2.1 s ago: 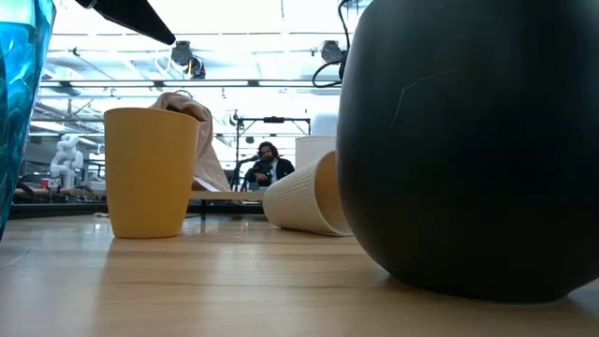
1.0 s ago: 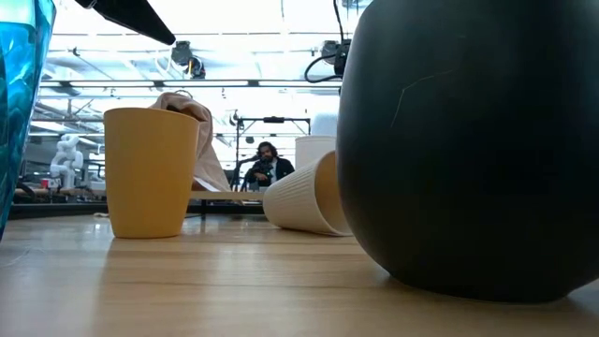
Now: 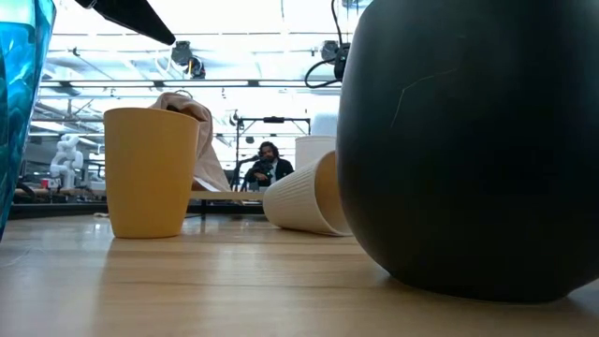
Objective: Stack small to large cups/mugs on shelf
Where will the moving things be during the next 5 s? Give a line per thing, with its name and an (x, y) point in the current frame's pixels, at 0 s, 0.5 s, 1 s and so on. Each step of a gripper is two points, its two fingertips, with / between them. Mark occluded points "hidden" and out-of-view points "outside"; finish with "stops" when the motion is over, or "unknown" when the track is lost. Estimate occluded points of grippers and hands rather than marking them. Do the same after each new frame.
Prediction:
robot's left gripper: (173, 42)/(174, 42) (173, 43)/(174, 42) (175, 40)/(176, 40) (187, 11)/(187, 9) outside outside outside outside outside outside outside
robot's right gripper: (380, 167)/(380, 167) (376, 142)/(376, 143) (377, 44)/(377, 50) (419, 18)/(414, 28) (448, 20)/(443, 31) (452, 32)/(447, 43) (445, 36)/(441, 47) (443, 30)/(439, 41) (444, 32)/(439, 43) (439, 38)/(435, 50) (429, 54)/(426, 64)

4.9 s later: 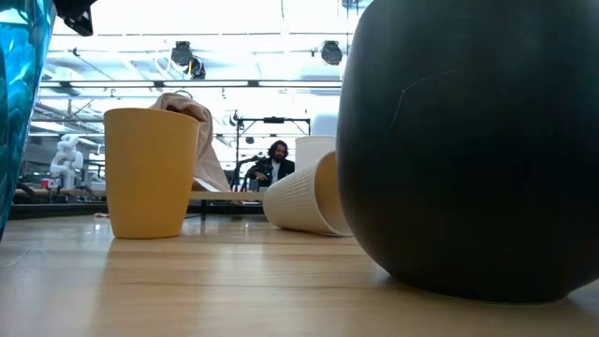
robot's right gripper: (431, 53)/(427, 63) (408, 38)/(402, 51) outside/(407, 2) (405, 7)/(398, 13) (371, 72)/(367, 67) (378, 108)/(373, 100) (371, 165)/(364, 152) (360, 185)/(355, 172) (344, 207)/(343, 194) (332, 199)/(332, 190) (332, 193)/(332, 192)

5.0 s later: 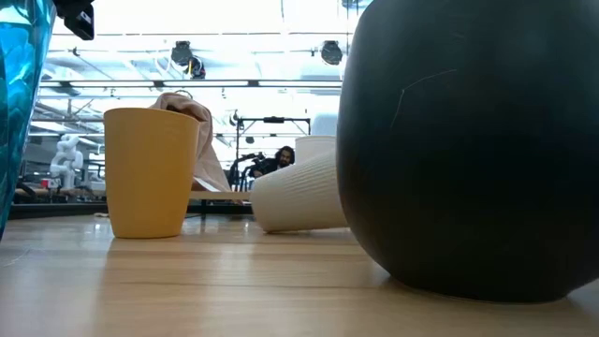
cream ribbed cup: (312, 192) (312, 111) (312, 18) (321, 35) (311, 21) (289, 3) (285, 2) stops
robot's left gripper: outside outside outside outside (169, 15)/(170, 13) (212, 19)/(218, 22) (243, 24)/(251, 27) outside outside outside (266, 0)/(274, 3)
robot's right gripper: (332, 193)/(332, 192) (332, 114)/(332, 114) (334, 34)/(334, 34) (357, 46)/(357, 46) (332, 23)/(332, 23) (312, 15)/(312, 15) (309, 16)/(309, 16) (302, 7)/(302, 7) (302, 7)/(302, 7) (300, 17)/(300, 17) (298, 13)/(298, 13)

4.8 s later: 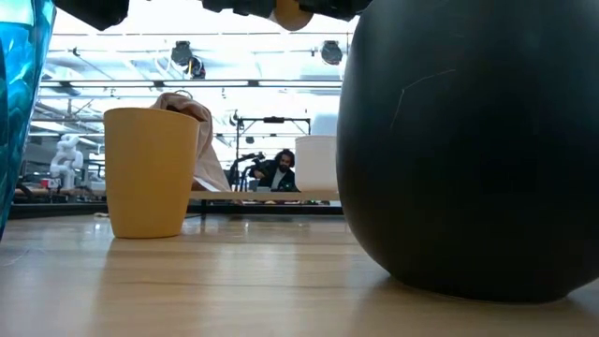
robot's left gripper: (266, 0)/(274, 2) (266, 3)/(274, 6) (265, 5)/(272, 9) (258, 16)/(265, 21) (257, 3)/(264, 8) outside outside outside outside outside outside/(271, 2)
robot's right gripper: (298, 15)/(298, 15) (297, 6)/(297, 6) outside outside outside outside outside outside (296, 2)/(296, 2) (296, 10)/(296, 10) (293, 9)/(293, 9)

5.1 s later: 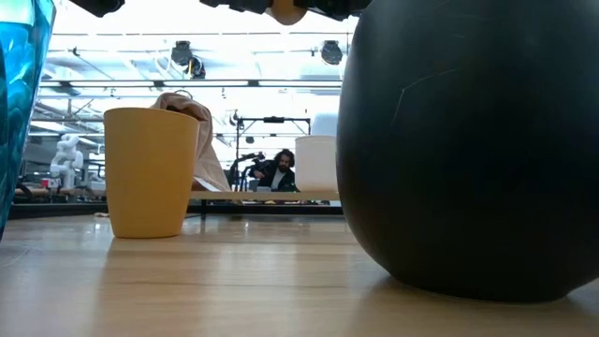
cream ribbed cup: (280, 0) (278, 0) (277, 0) (275, 0) (277, 0) (275, 0) (274, 8) (272, 26) (260, 53) (263, 42) (300, 23)
robot's left gripper: (263, 0)/(270, 3) (262, 4)/(269, 6) (266, 5)/(267, 5) (262, 6)/(263, 6) outside outside outside outside outside outside outside
robot's right gripper: (292, 7)/(292, 7) outside outside outside (297, 1)/(297, 1) (296, 9)/(296, 9) (296, 18)/(296, 18) (292, 39)/(292, 39) (283, 59)/(283, 59) (276, 47)/(276, 47) (320, 28)/(320, 28)

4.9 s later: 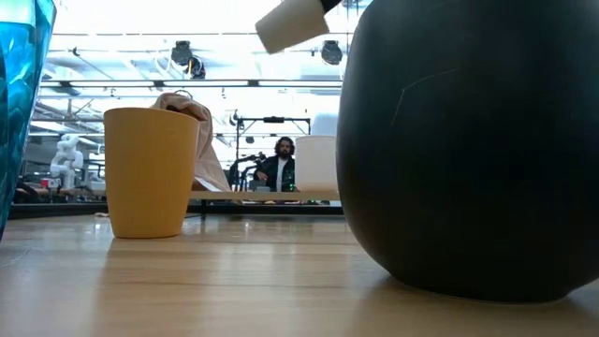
cream ribbed cup: (292, 22) (331, 42) (356, 114) hidden hidden hidden hidden hidden hidden hidden hidden
robot's right gripper: (311, 32)/(311, 32) (348, 49)/(348, 49) (382, 125)/(382, 125) (396, 143)/(396, 143) (422, 171)/(422, 171) (413, 172)/(413, 172) (402, 156)/(402, 156) (424, 152)/(424, 152) (434, 150)/(432, 150) (435, 149)/(429, 151) (387, 115)/(383, 115)

